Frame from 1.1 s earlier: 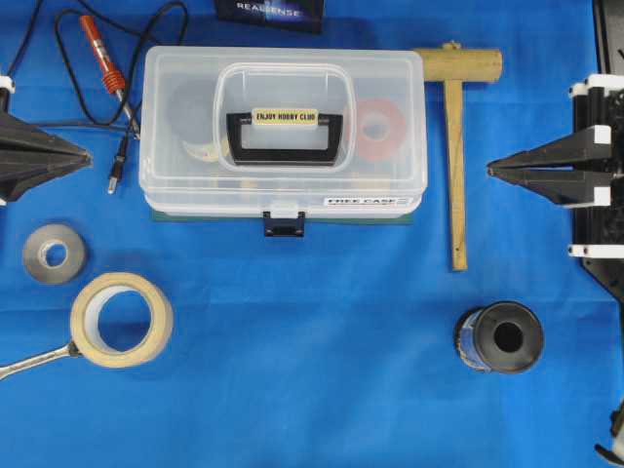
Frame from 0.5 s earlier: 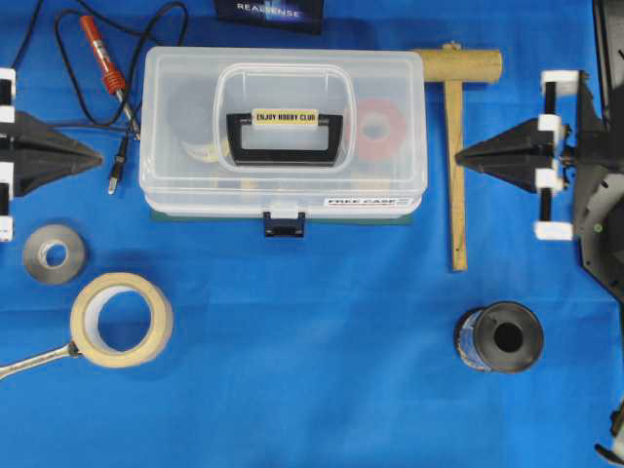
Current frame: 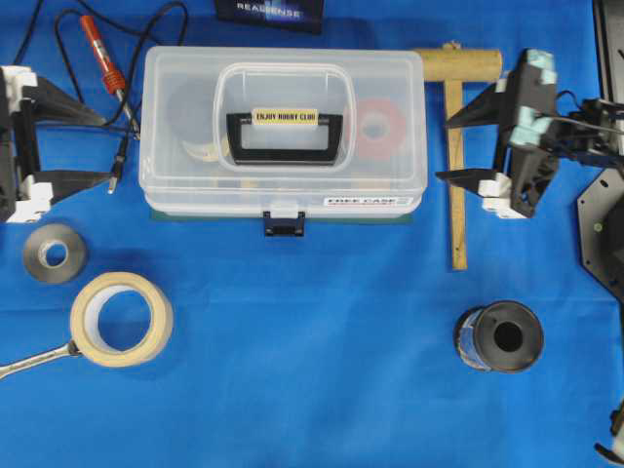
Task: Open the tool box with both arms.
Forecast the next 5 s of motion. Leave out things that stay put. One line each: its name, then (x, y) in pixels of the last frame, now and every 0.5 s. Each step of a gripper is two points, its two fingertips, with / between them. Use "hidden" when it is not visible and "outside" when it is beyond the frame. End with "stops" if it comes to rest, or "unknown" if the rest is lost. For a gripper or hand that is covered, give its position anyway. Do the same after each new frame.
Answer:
clear plastic toolbox lid: (284, 123) (284, 122) (284, 115) (285, 93) (287, 60) (289, 28) (290, 8) (288, 10) stops
robot's left gripper: (109, 107)/(120, 178) (143, 104)/(154, 173) (139, 93)/(152, 165) (118, 45)/(140, 120) outside/(146, 65) outside/(162, 12) outside outside outside outside (83, 46)/(105, 124)
robot's right gripper: (435, 180)/(450, 120) (417, 176)/(433, 116) (419, 167)/(435, 105) (430, 133)/(450, 68) (435, 78)/(465, 16) (437, 21)/outside outside outside outside outside (442, 128)/(464, 65)

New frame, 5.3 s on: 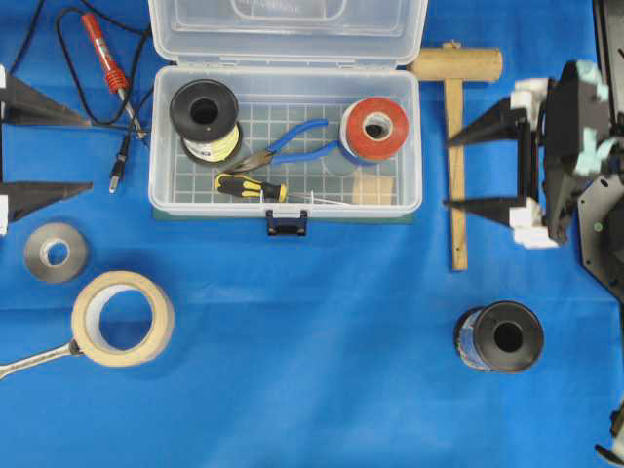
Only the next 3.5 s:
robot's left gripper: (88, 111)/(92, 191) (89, 116)/(92, 196) (87, 124)/(90, 201) (87, 125)/(89, 202) stops
robot's right gripper: (443, 210)/(448, 140) (445, 217)/(449, 147) (448, 219)/(452, 150) (455, 220)/(459, 151) stops

